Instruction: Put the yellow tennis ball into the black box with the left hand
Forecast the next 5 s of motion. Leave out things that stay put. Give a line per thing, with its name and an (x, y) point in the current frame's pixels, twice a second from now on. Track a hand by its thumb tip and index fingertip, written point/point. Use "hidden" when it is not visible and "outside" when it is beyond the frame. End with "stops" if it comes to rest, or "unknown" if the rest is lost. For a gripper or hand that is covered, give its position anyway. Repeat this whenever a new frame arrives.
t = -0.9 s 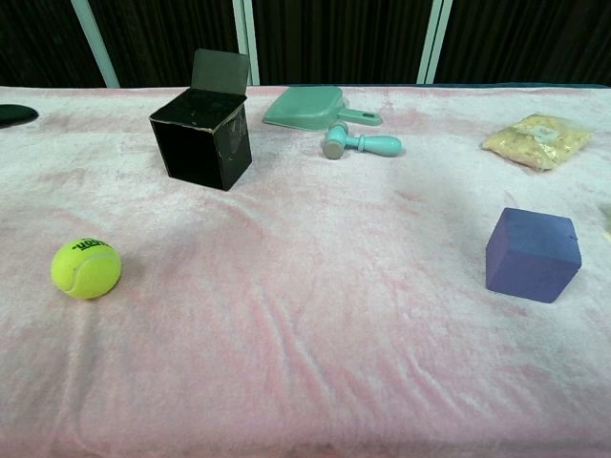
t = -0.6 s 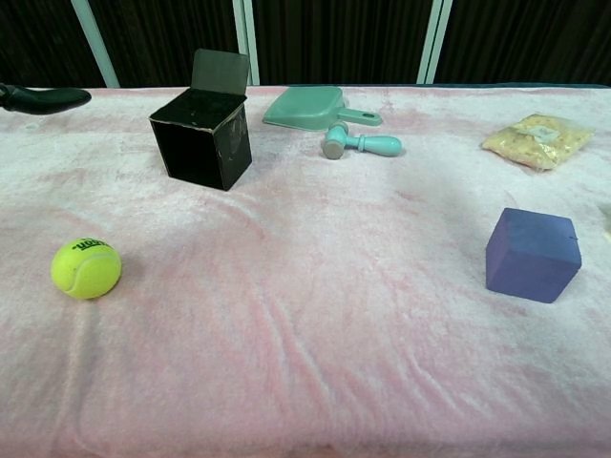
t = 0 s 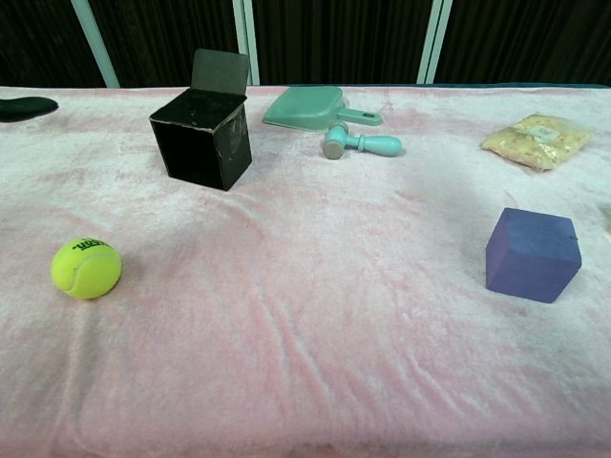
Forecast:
yellow tennis ball: (86, 268) (86, 268) (86, 268) (86, 268) (88, 266) (96, 257) (134, 214) (165, 181) (183, 164) (196, 150) (199, 145)
left robot hand: (56, 105)/(0, 114) outside outside outside (7, 346)/(17, 351) (39, 333)/(57, 334) (98, 273)/(113, 274) (144, 240)/(156, 242) (172, 223)/(182, 224) (188, 206)/(196, 209) (192, 203)/(200, 206)

